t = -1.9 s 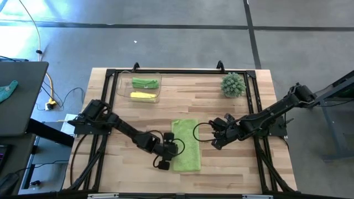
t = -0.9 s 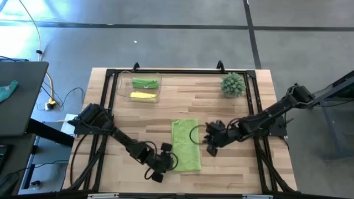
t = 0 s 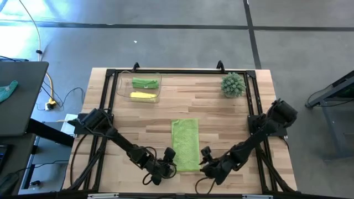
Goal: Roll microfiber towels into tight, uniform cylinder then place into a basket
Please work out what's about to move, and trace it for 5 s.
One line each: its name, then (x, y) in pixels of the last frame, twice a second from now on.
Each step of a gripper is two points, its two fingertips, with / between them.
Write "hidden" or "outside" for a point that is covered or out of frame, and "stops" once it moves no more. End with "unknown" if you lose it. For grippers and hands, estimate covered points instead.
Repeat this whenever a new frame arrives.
robot's left gripper: (177, 165)/(174, 170) (177, 165)/(174, 171) (176, 165)/(175, 171) (178, 166)/(176, 172) (177, 165)/(175, 171) (173, 164)/(173, 171) (180, 158)/(180, 164) (184, 160)/(183, 167) (183, 156)/(184, 162) stops
robot's right gripper: (202, 171)/(199, 165) (200, 170)/(197, 164) (200, 170)/(198, 165) (198, 166)/(198, 166) (197, 163)/(197, 163) (198, 161)/(198, 161) (197, 155)/(197, 155) (197, 155)/(197, 155) (197, 155)/(197, 155) (200, 162)/(201, 160) (198, 161)/(198, 156)

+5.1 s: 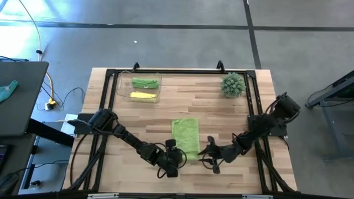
light green microfiber towel: (185, 140) (185, 140) (185, 139) (188, 141) (189, 141) (190, 140) (191, 141) (191, 141) (192, 142) stops
robot's right gripper: (198, 160)/(197, 155) (199, 162)/(197, 155) (198, 160)/(197, 153) (199, 159)/(200, 158) (198, 157)/(198, 157) (199, 158)/(199, 158) (199, 159)/(199, 159) (199, 160)/(199, 160) (202, 163)/(203, 161) (197, 166)/(196, 162) (201, 164)/(200, 159)

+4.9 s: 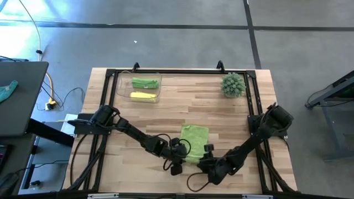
light green microfiber towel: (194, 144) (194, 144) (195, 143) (197, 142) (198, 142) (195, 144) (190, 148) (187, 150) stops
robot's left gripper: (184, 158)/(185, 162) (185, 159)/(186, 162) (187, 157)/(187, 160) (186, 160)/(185, 164) (186, 150)/(185, 156) (185, 154)/(185, 157) (178, 170)/(178, 170) stops
robot's right gripper: (199, 165)/(199, 160) (203, 163)/(204, 156) (206, 159)/(206, 158) (206, 159)/(206, 158) (206, 159)/(206, 159) (206, 159)/(206, 159) (203, 165)/(203, 164) (211, 161)/(210, 156) (211, 160)/(212, 156) (202, 176)/(201, 169) (198, 172)/(197, 165)

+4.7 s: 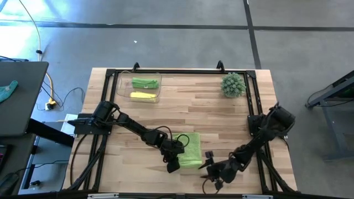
light green microfiber towel: (188, 150) (187, 150) (186, 149) (186, 149) (187, 146) (190, 144) (191, 144) (191, 146) (189, 150) stops
robot's left gripper: (177, 167)/(177, 167) (178, 166)/(178, 166) (178, 166)/(178, 166) (177, 166)/(178, 166) (173, 155)/(173, 158) (175, 155)/(174, 159) (180, 148)/(179, 154) (179, 153)/(179, 155) (174, 160)/(175, 161) (177, 159)/(177, 160) (177, 159)/(178, 160)
robot's right gripper: (200, 177)/(198, 170) (197, 168)/(196, 161) (197, 168)/(195, 161) (197, 162)/(196, 156) (198, 159)/(198, 158) (197, 158)/(198, 158) (197, 159)/(197, 159) (197, 162)/(198, 160) (199, 169)/(198, 164) (196, 167)/(196, 162) (197, 162)/(197, 156)

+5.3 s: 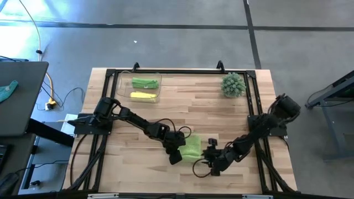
robot's left gripper: (178, 158)/(178, 159) (179, 158)/(179, 159) (179, 158)/(179, 159) (179, 158)/(179, 159) (179, 158)/(179, 159) (179, 158)/(179, 159) (179, 155)/(179, 157) (172, 147)/(172, 152) (180, 152)/(178, 157) (182, 149)/(181, 154) (176, 157)/(177, 157)
robot's right gripper: (201, 162)/(201, 156) (197, 163)/(197, 157) (199, 164)/(199, 158) (197, 168)/(197, 161) (201, 167)/(202, 161) (194, 165)/(194, 159) (194, 162)/(195, 155) (195, 161)/(196, 158) (195, 161)/(196, 159) (195, 161)/(196, 159) (198, 170)/(198, 165)

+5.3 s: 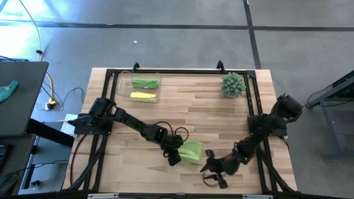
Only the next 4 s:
light green microfiber towel: (189, 151) (189, 150) (190, 148) (190, 147) (190, 145) (191, 144) (192, 145) (189, 147) (189, 147)
robot's left gripper: (176, 157)/(177, 158) (180, 155)/(180, 156) (181, 155)/(181, 156) (179, 153)/(180, 155) (172, 152)/(171, 156) (179, 151)/(178, 156) (182, 143)/(181, 149) (177, 151)/(177, 153) (177, 149)/(177, 151)
robot's right gripper: (202, 179)/(200, 172) (196, 171)/(195, 165) (198, 158)/(198, 152) (200, 156)/(201, 152) (201, 154)/(202, 154) (201, 155)/(201, 154) (199, 156)/(200, 156) (204, 156)/(204, 151) (196, 158)/(195, 154)

